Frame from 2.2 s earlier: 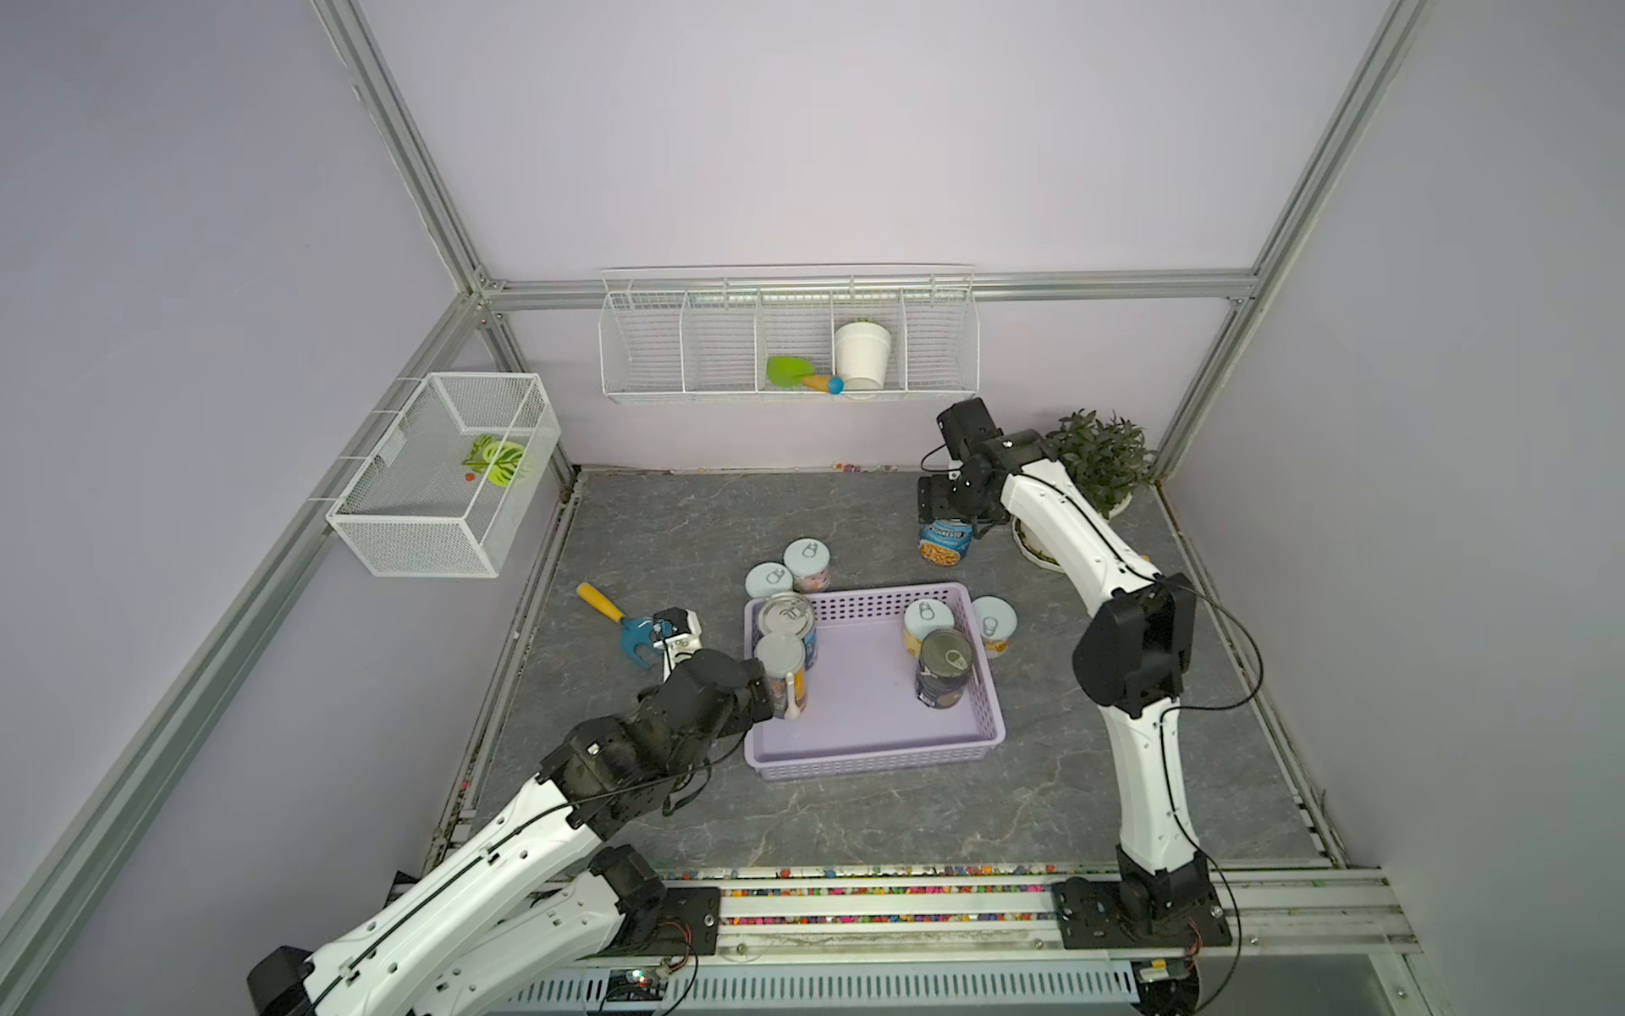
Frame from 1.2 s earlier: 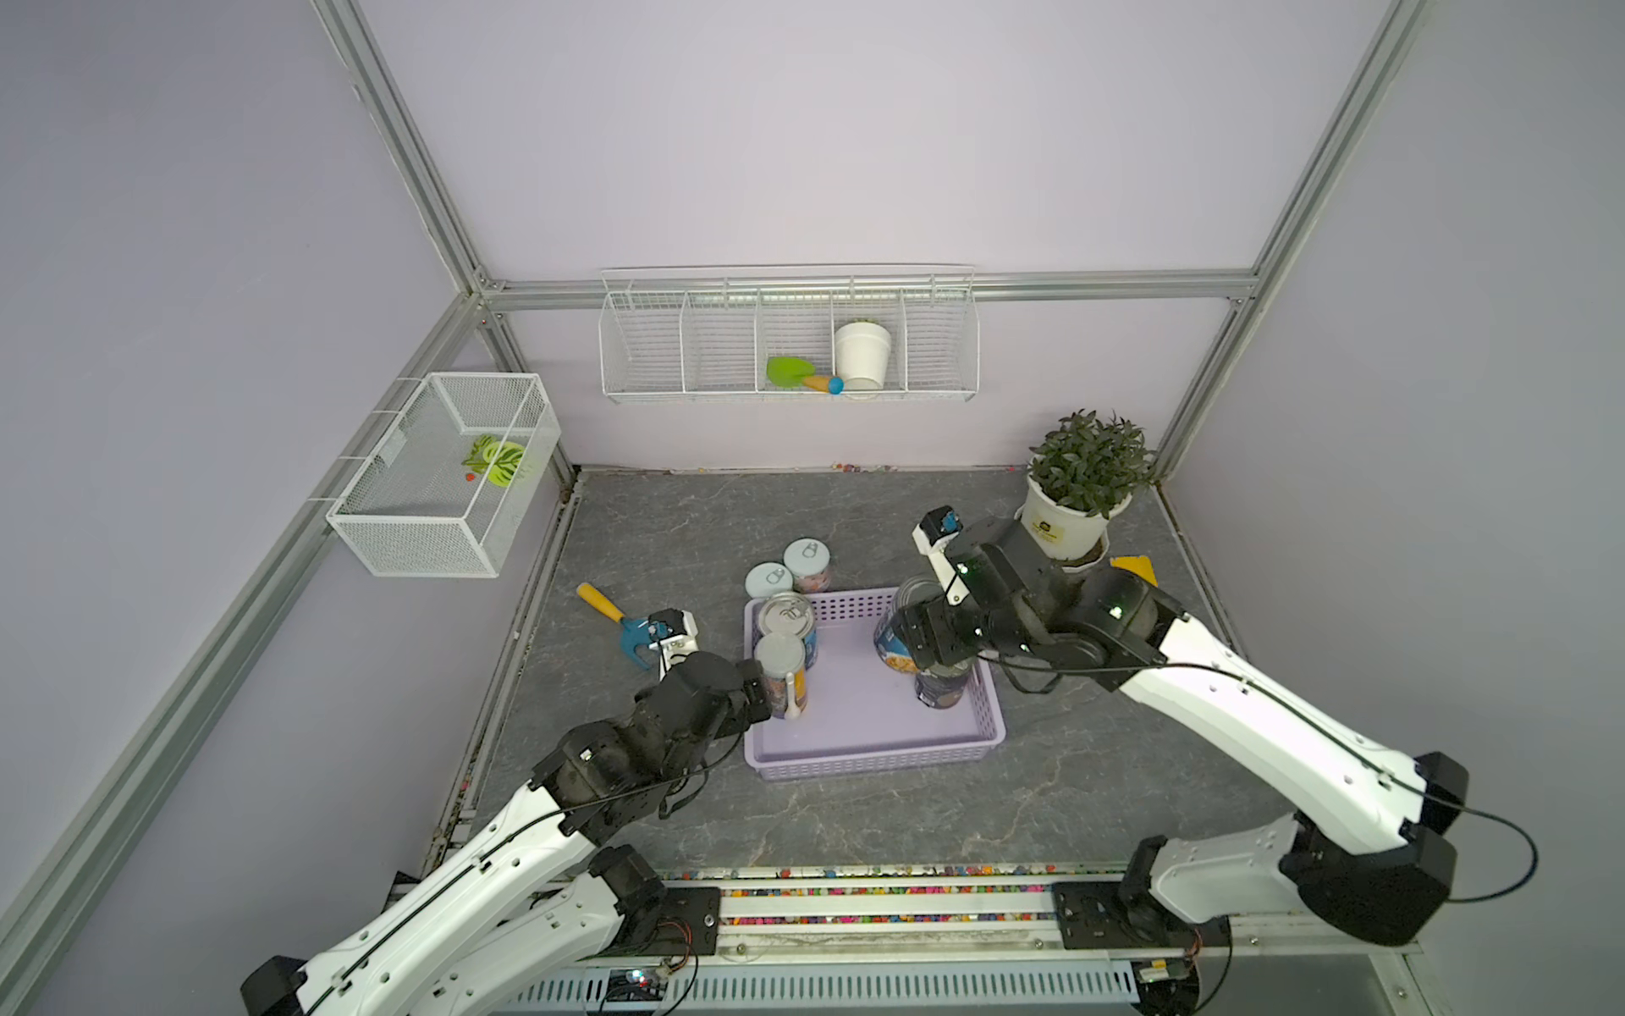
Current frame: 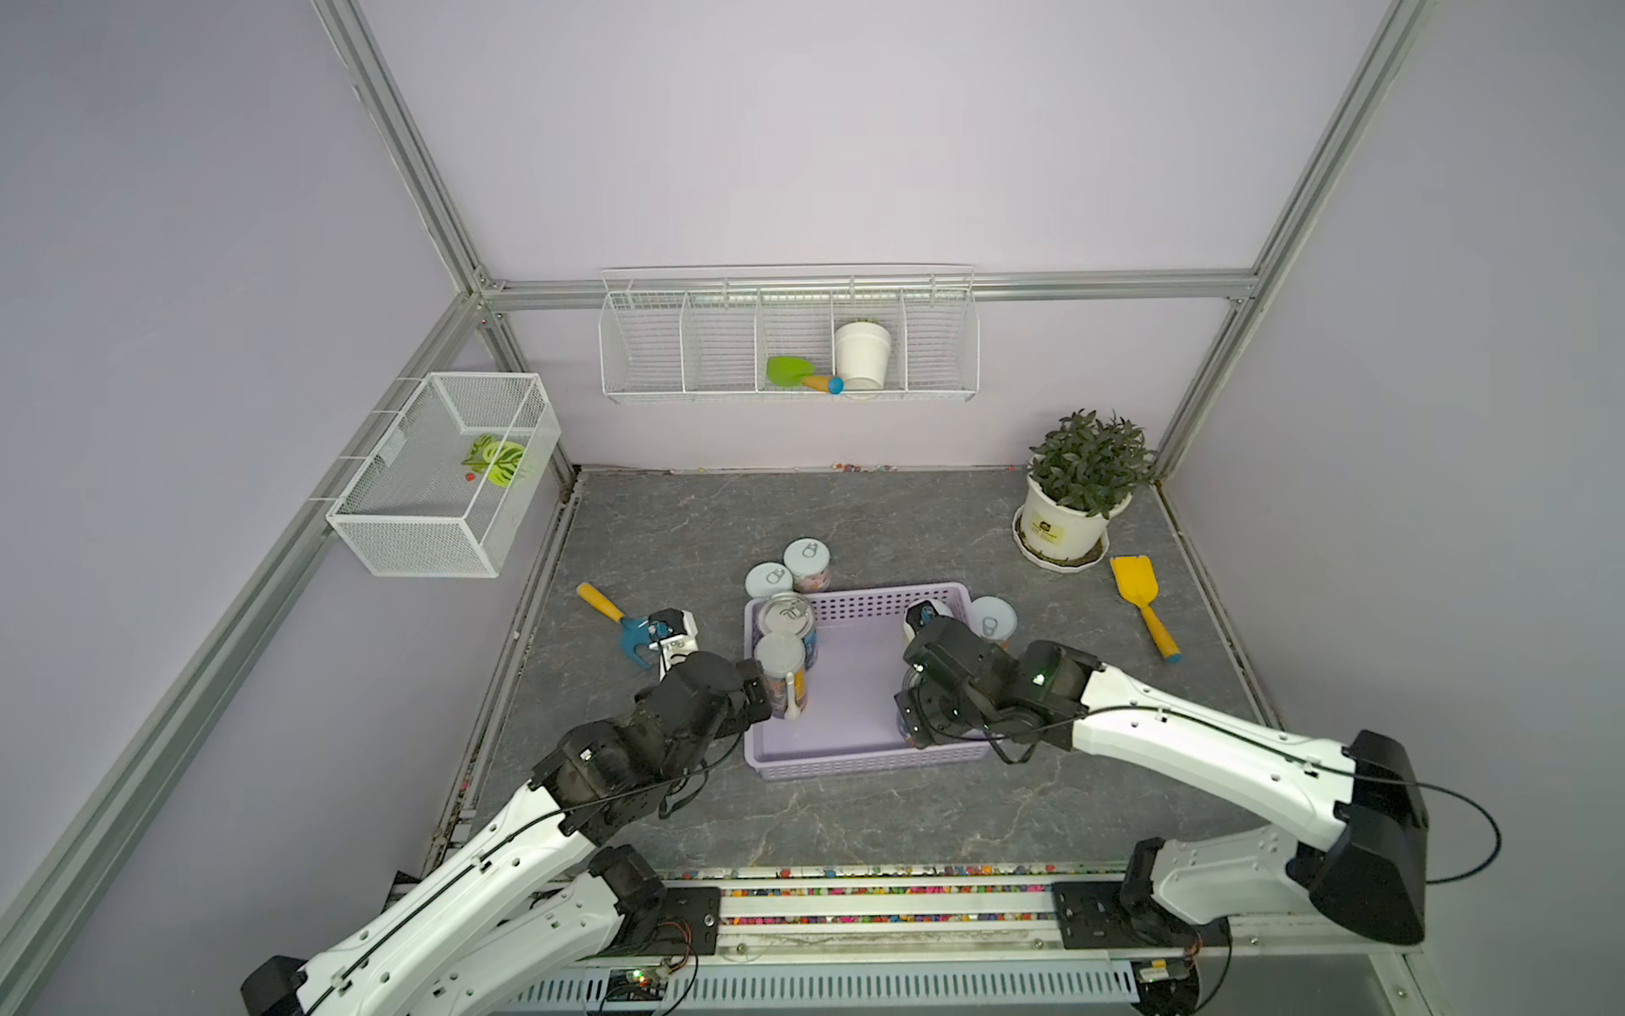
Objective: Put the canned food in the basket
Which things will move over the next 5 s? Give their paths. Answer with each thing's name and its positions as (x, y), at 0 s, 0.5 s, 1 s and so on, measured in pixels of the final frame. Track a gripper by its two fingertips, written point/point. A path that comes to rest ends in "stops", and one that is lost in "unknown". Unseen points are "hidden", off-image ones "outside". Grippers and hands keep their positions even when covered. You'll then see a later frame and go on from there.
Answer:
small pink can: (807, 564) (807, 564) (807, 564) (807, 564) (807, 564) (807, 564) (807, 564) (809, 565) (812, 566) (807, 555) (795, 531)
left gripper: (759, 676)/(769, 709) (759, 676)/(769, 709) (747, 671)/(759, 711) (765, 626)/(783, 656) (777, 556)/(809, 574) (784, 548)/(826, 554) (788, 552)/(838, 552) (790, 559)/(839, 559) (790, 559)/(837, 559) (784, 549)/(831, 548) (772, 528)/(820, 526)
right gripper: (909, 696)/(927, 742) (924, 698)/(937, 747) (927, 698)/(939, 747) (935, 697)/(949, 747) (949, 694)/(964, 744) (974, 690)/(986, 738) stops

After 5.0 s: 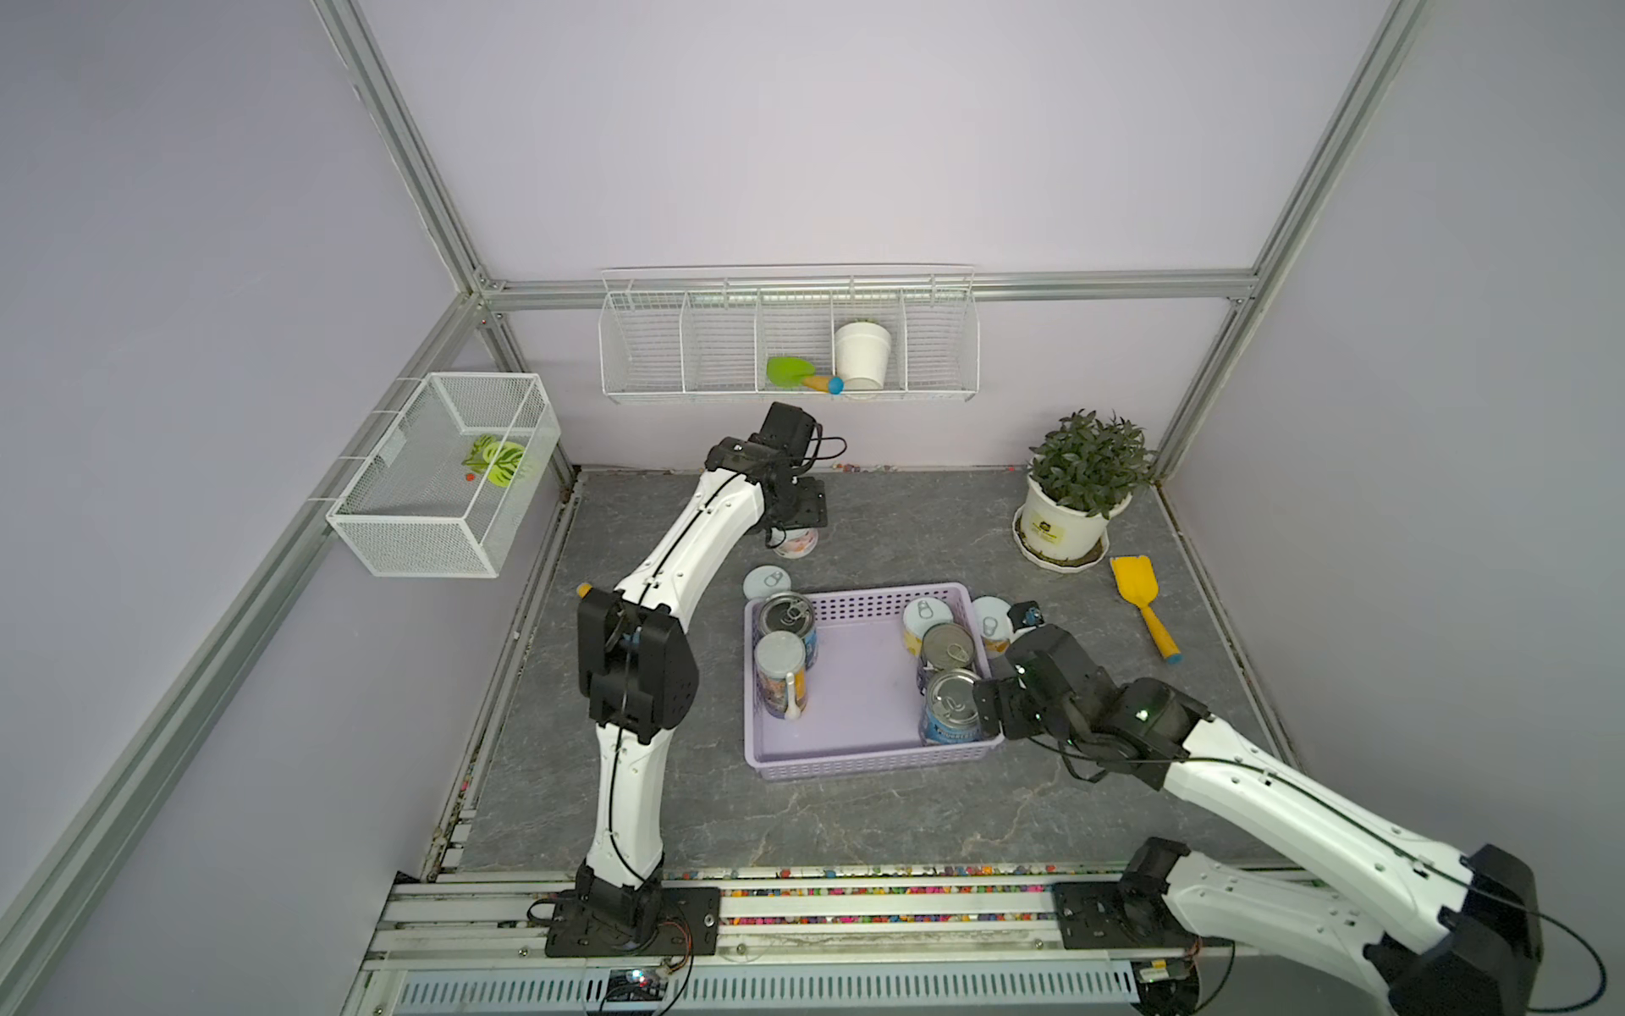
small pink can: (795, 531) hidden hidden (790, 711) (785, 716) (790, 729) stops
left gripper: (772, 528)/(820, 526) (757, 579)/(797, 589) (757, 658)/(764, 701) (780, 674)/(781, 716) (787, 685)/(783, 726) (797, 701)/(795, 739) (810, 706)/(806, 745) (818, 709)/(812, 747) (823, 707)/(817, 745) (833, 701)/(824, 740) (819, 700)/(817, 743)
right gripper: (980, 686)/(990, 734) (990, 683)/(998, 732) (998, 663)/(1000, 709) (1005, 603)/(1000, 645) (1005, 579)/(997, 620) (1000, 579)/(993, 620) (997, 583)/(989, 623) (994, 585)/(986, 625) (992, 586)/(985, 625) (988, 583)/(980, 623) (976, 577)/(968, 615)

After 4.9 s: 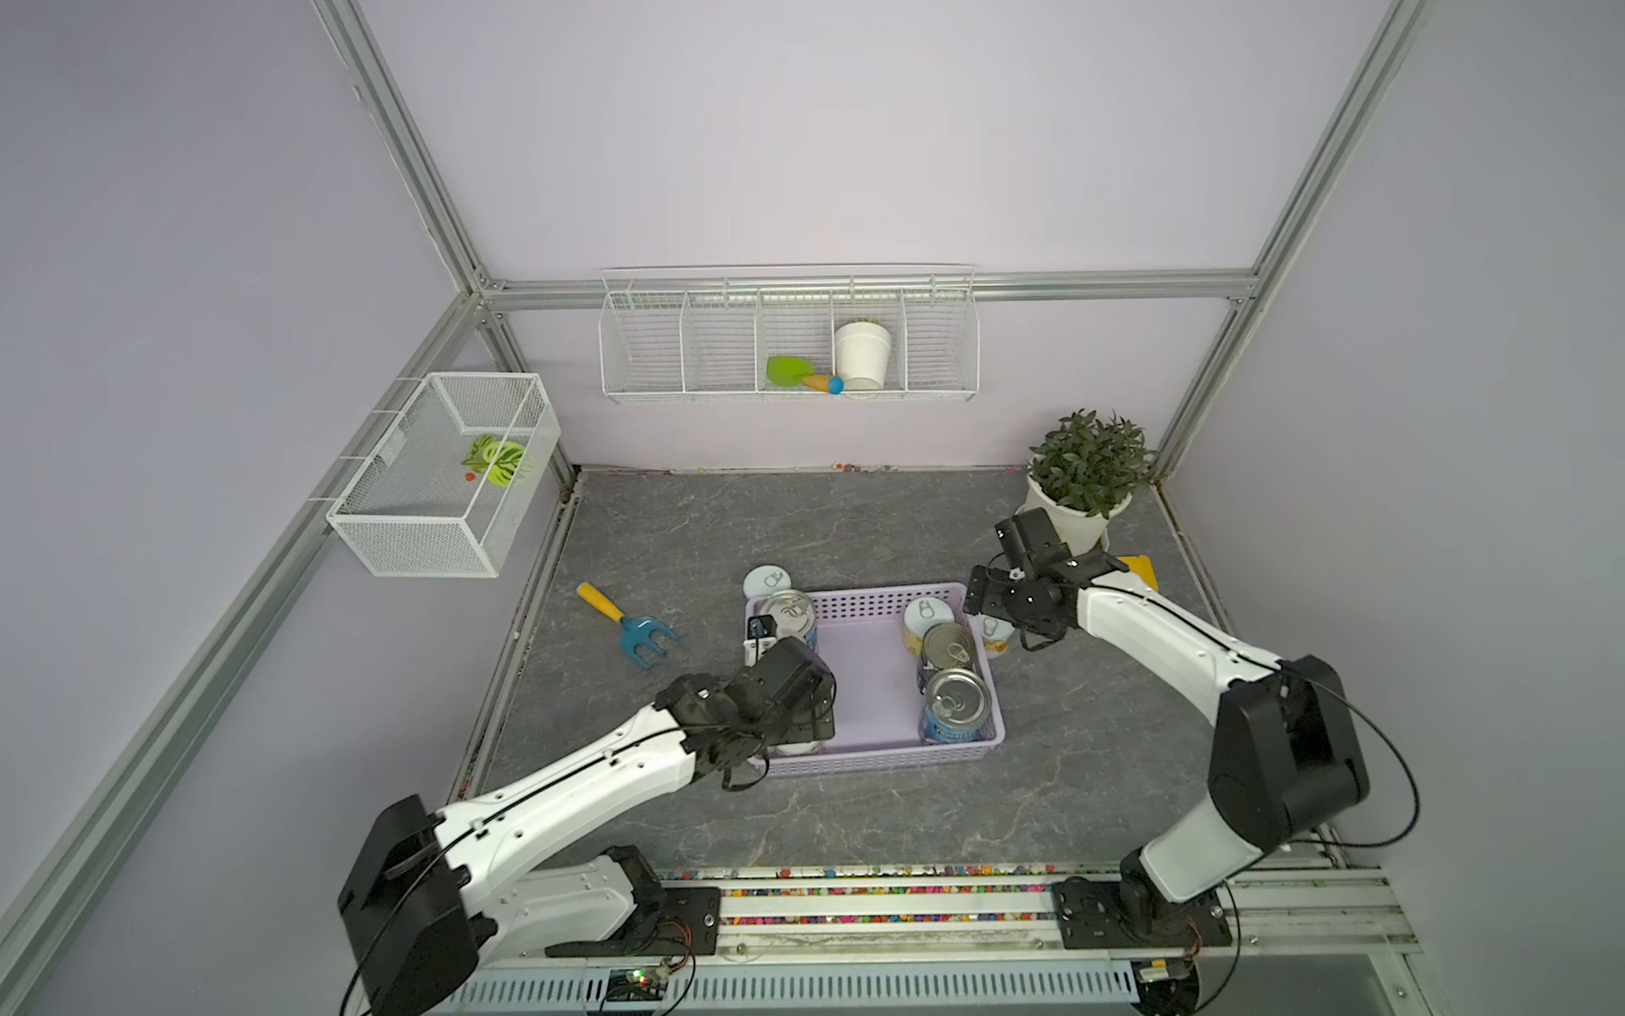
small pink can: (797, 729) (797, 729) (794, 728) (777, 724) (764, 726) stops
small yellow can: (993, 625) (993, 625) (993, 625) (993, 625) (990, 630) (990, 630) (993, 630) (993, 632) (979, 606) (899, 590) (860, 617)
left gripper: (823, 698)/(820, 742) (802, 706)/(802, 749) (791, 710)/(780, 748) (774, 701)/(759, 739) (757, 701)/(741, 742) (749, 703)/(735, 742) (747, 704)/(734, 742) (747, 703)/(734, 742) (747, 660)/(751, 698) (732, 643)/(742, 680) (718, 647)/(728, 680)
right gripper: (978, 577)/(970, 615) (967, 579)/(962, 617) (988, 565)/(978, 603) (990, 569)/(980, 607) (983, 577)/(975, 615) (971, 601)/(1009, 629) (967, 610)/(1018, 632) (970, 612)/(1018, 632) (972, 582)/(986, 619) (887, 570)/(897, 609) (836, 610)/(879, 614)

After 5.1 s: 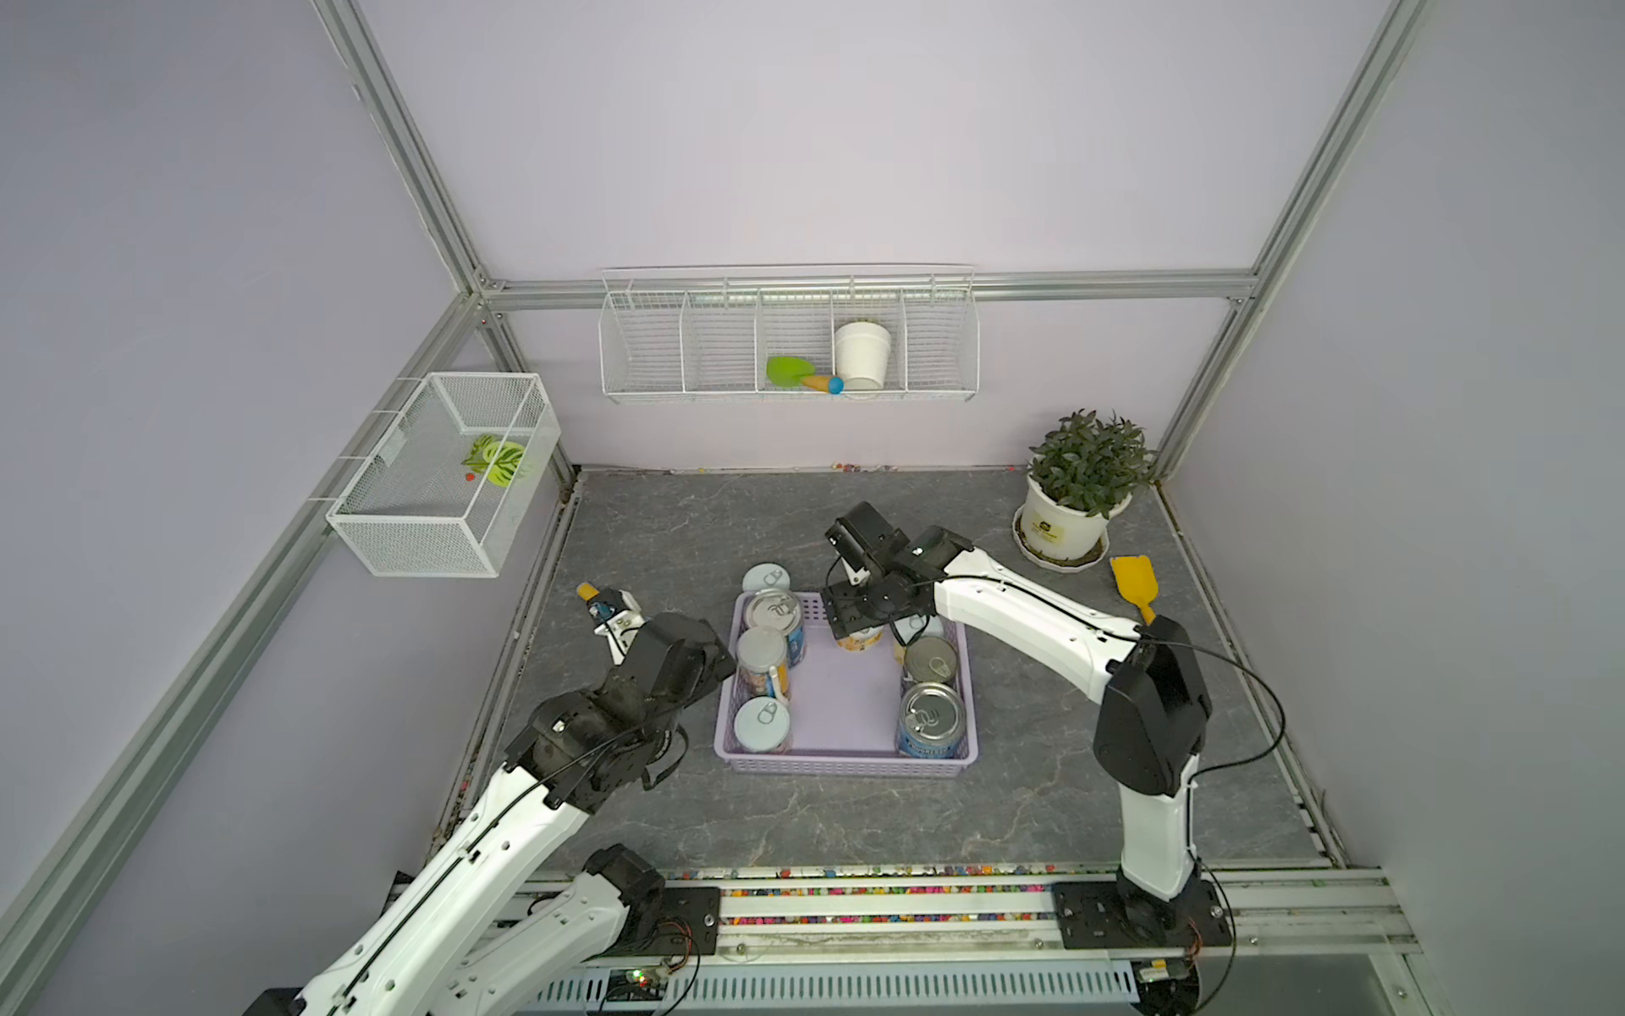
left gripper: (716, 648)/(726, 681) (716, 646)/(726, 681) (716, 647)/(726, 681) (716, 648)/(726, 681) (716, 648)/(726, 681) (716, 648)/(726, 681) (725, 617)/(748, 637) (734, 584)/(770, 591) (743, 551)/(793, 544) (743, 567)/(796, 560) (727, 576)/(784, 568)
right gripper: (833, 617)/(881, 615) (835, 627)/(886, 621) (833, 634)/(886, 627) (832, 635)/(888, 627) (831, 634)/(894, 626) (835, 630)/(896, 623) (897, 632)/(937, 640) (963, 635)/(980, 658) (1029, 637)/(1023, 677) stops

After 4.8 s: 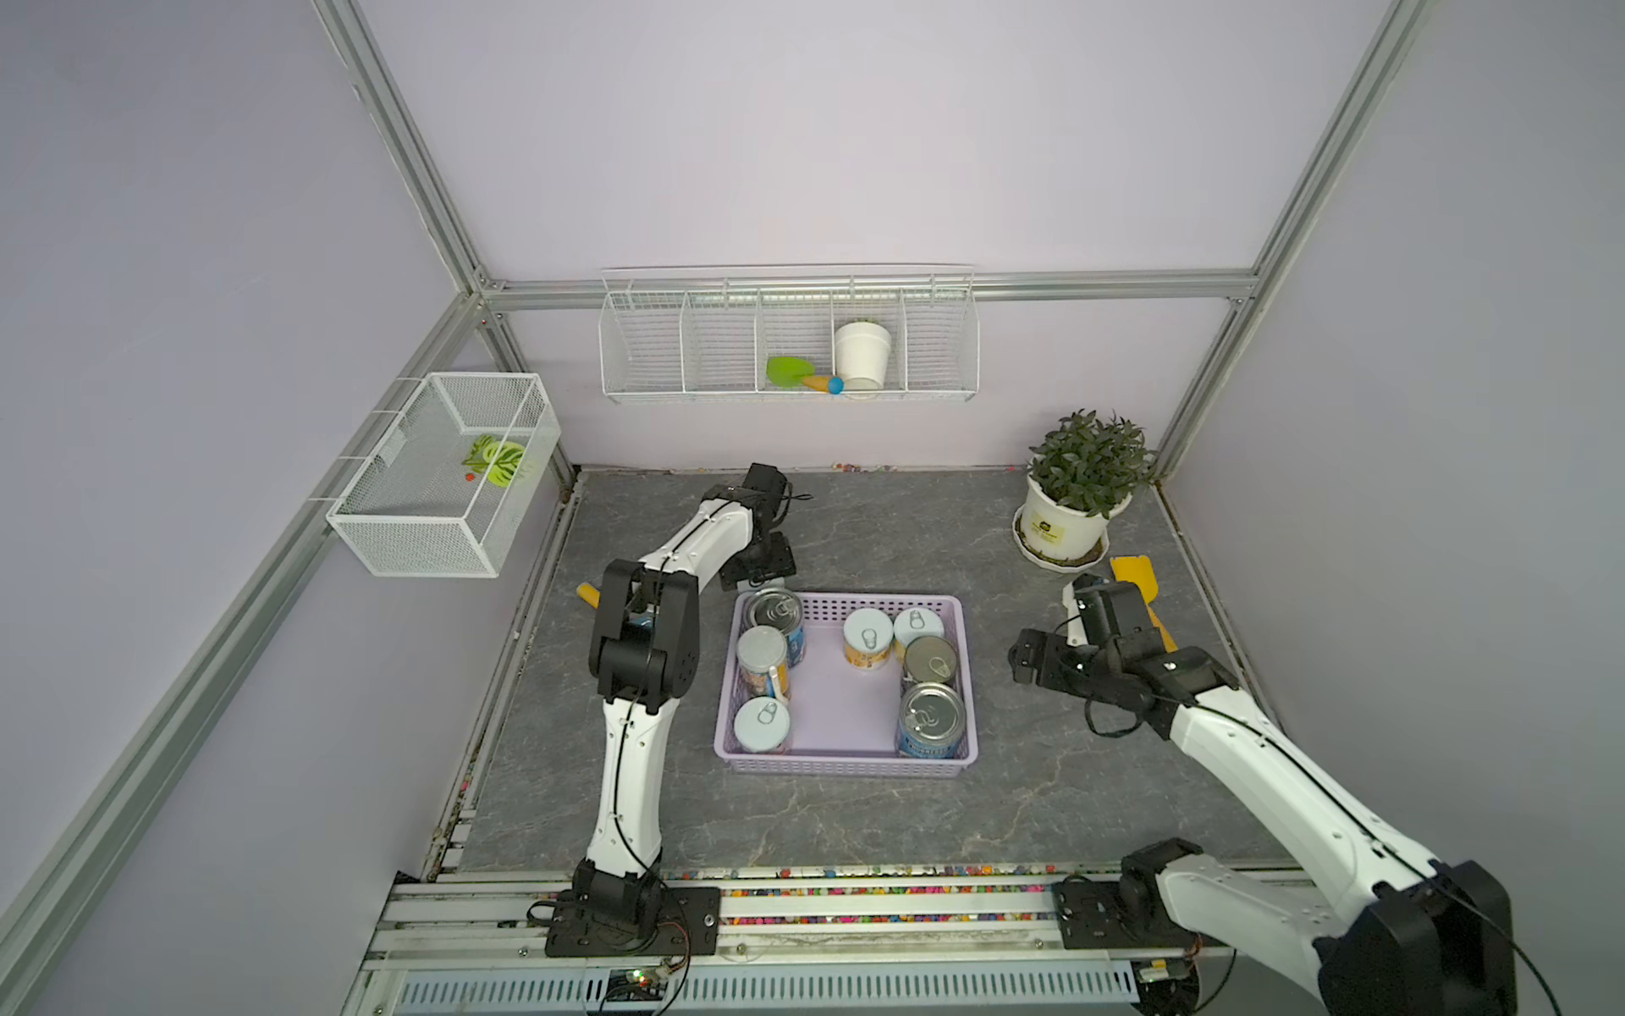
small green can: (762, 587) (745, 581) (730, 565) (743, 555) (791, 633) (815, 682) (828, 705) (826, 721) stops
left gripper: (731, 579)/(790, 571) (718, 568)/(771, 561) (705, 550)/(756, 542) (719, 546)/(771, 534) (767, 624)/(820, 618) (792, 671)/(847, 669) (805, 692)/(861, 691) (803, 708)/(861, 710) (802, 715)/(861, 720) (802, 715)/(869, 723) (794, 672)/(848, 679)

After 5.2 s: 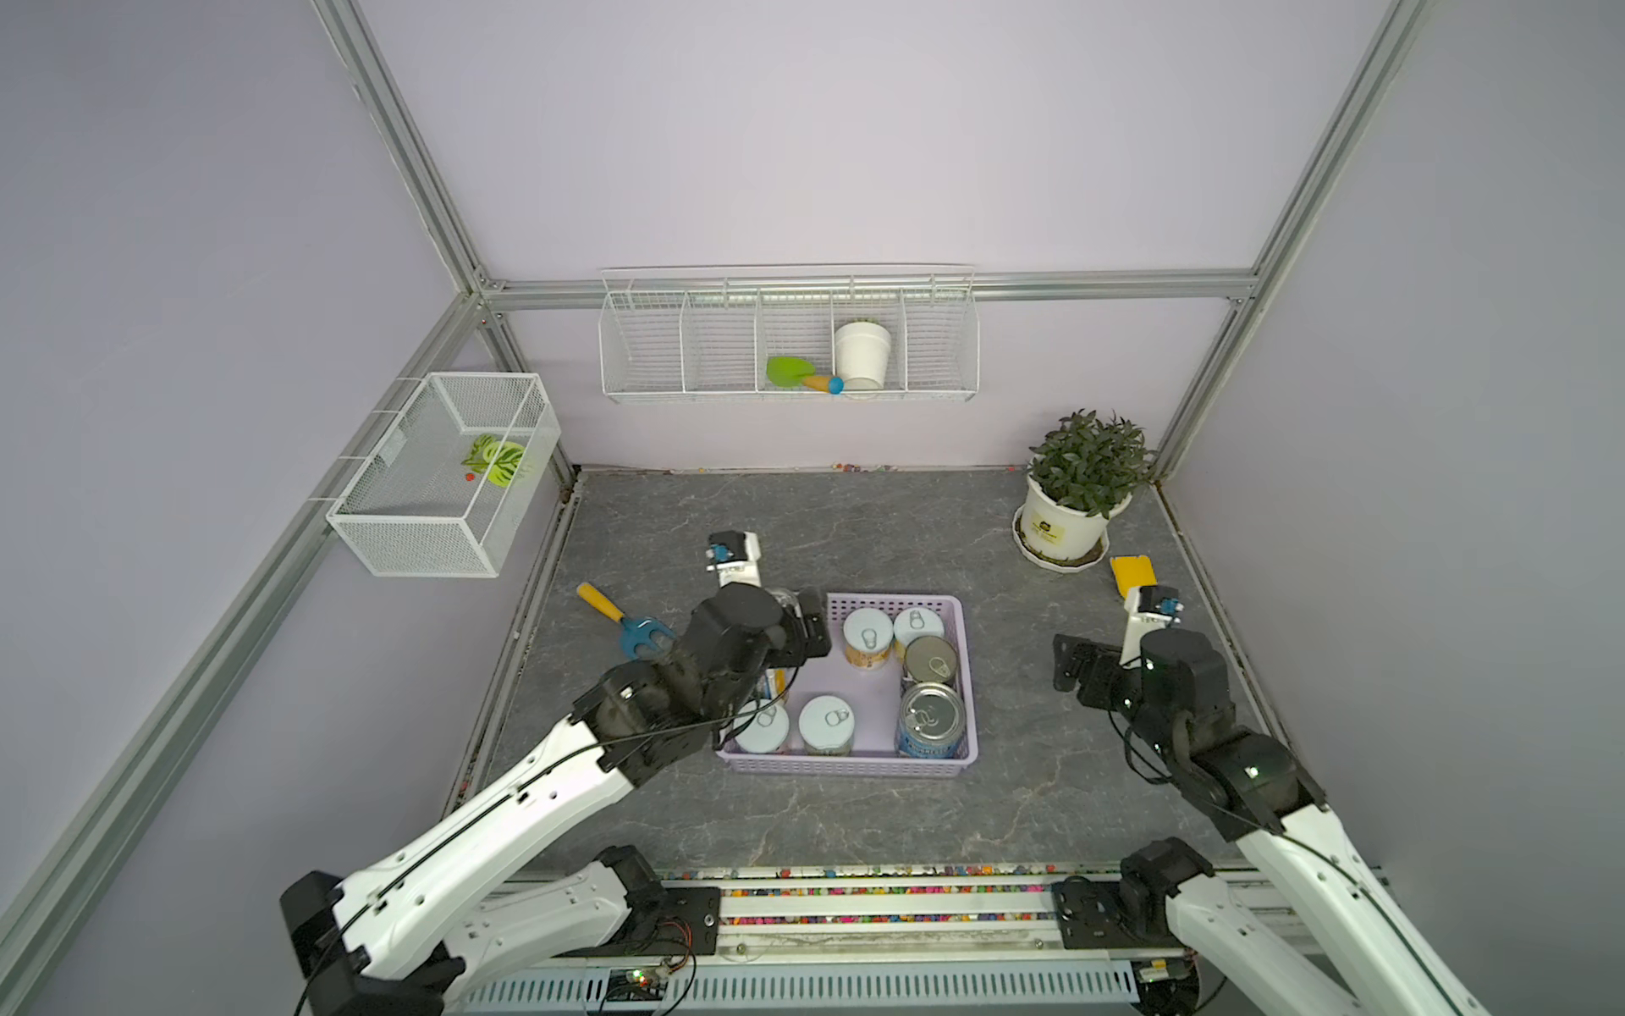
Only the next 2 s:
left gripper: (787, 635)/(825, 640) (612, 622)/(653, 627) (620, 627)/(657, 626) (629, 628)/(663, 622) (635, 625)/(668, 617)
right gripper: (1061, 640)/(1059, 686) (1074, 650)/(1069, 698) (1061, 640)/(1074, 672) (1050, 625)/(1074, 647) (1046, 612)/(1072, 632)

